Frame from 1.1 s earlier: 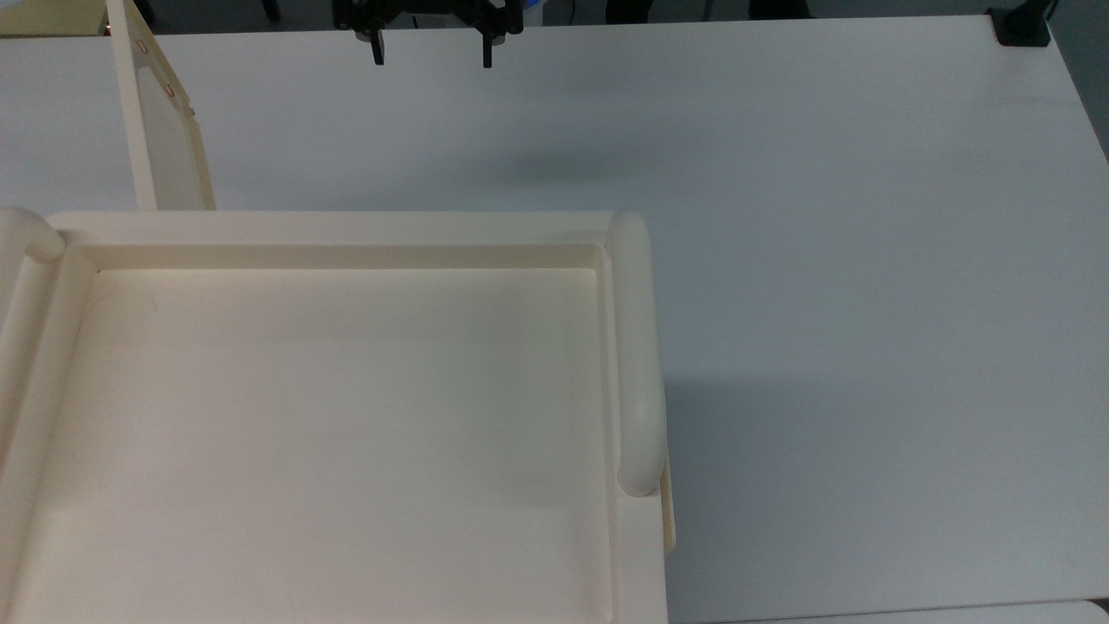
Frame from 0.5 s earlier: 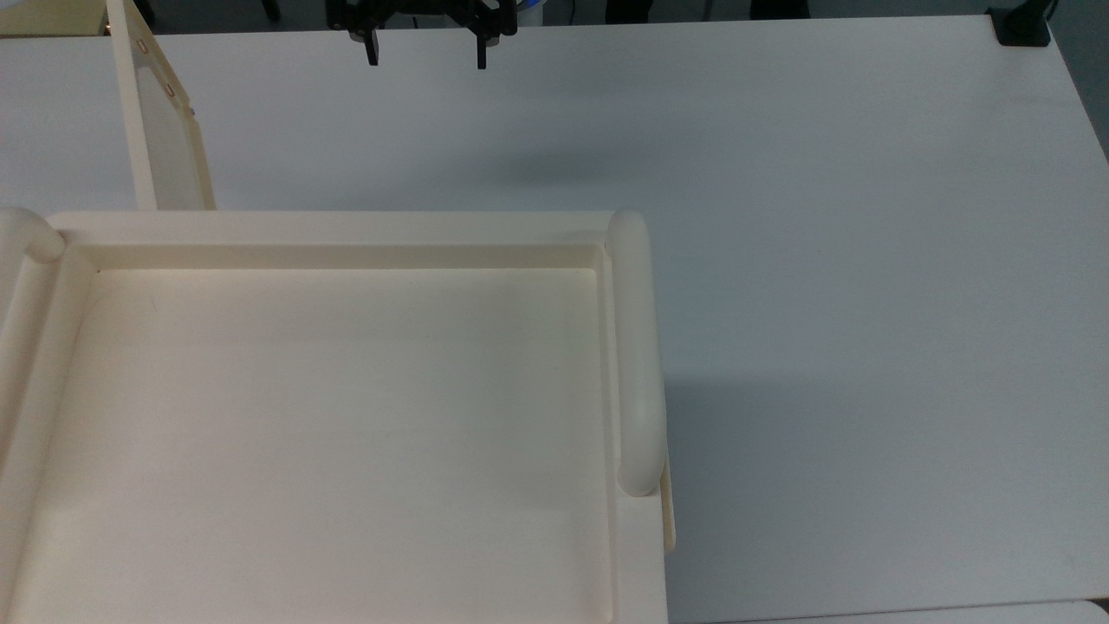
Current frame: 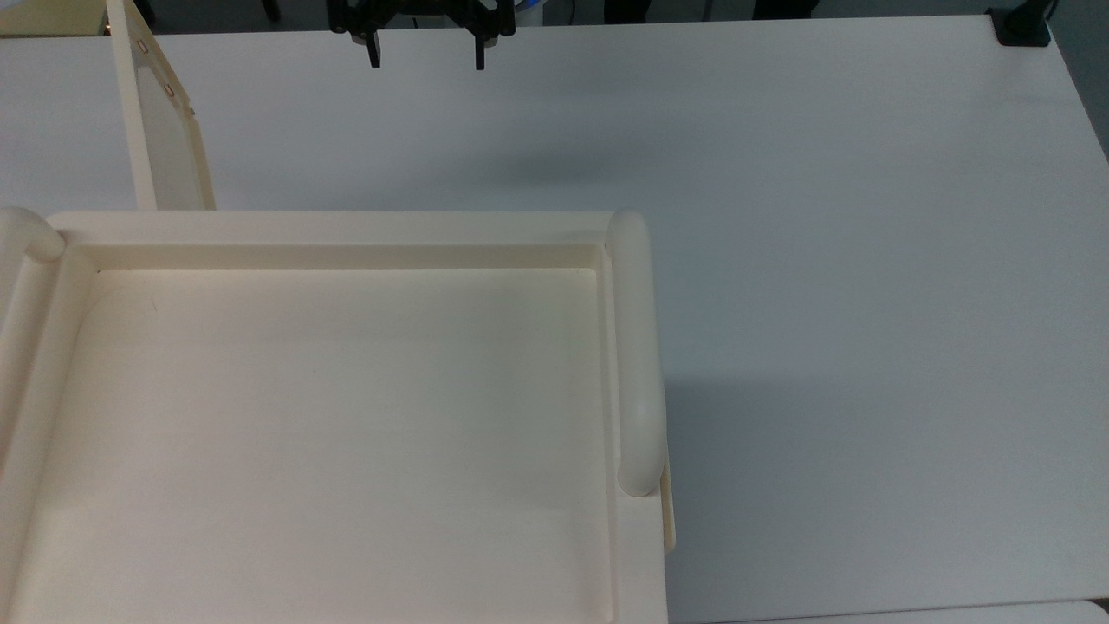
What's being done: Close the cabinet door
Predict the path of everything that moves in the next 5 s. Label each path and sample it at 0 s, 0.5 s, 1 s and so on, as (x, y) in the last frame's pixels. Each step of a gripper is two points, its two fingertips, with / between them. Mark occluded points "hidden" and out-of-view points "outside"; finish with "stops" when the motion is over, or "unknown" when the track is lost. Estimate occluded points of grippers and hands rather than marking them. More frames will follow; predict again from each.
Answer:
cream cabinet door: (166, 142) (166, 142) (166, 142) (166, 142) (166, 142) (166, 142) (224, 151) (314, 165) hidden hidden hidden
gripper: (383, 63)/(478, 64) (419, 73)/(436, 73) (410, 70)/(411, 70) (312, 25)/(313, 25) outside (43, 29)/(44, 29) (103, 84)/(104, 84) (258, 151)/(260, 151) (276, 158)/(278, 159) (405, 128)/(408, 128) (458, 75)/(465, 75)

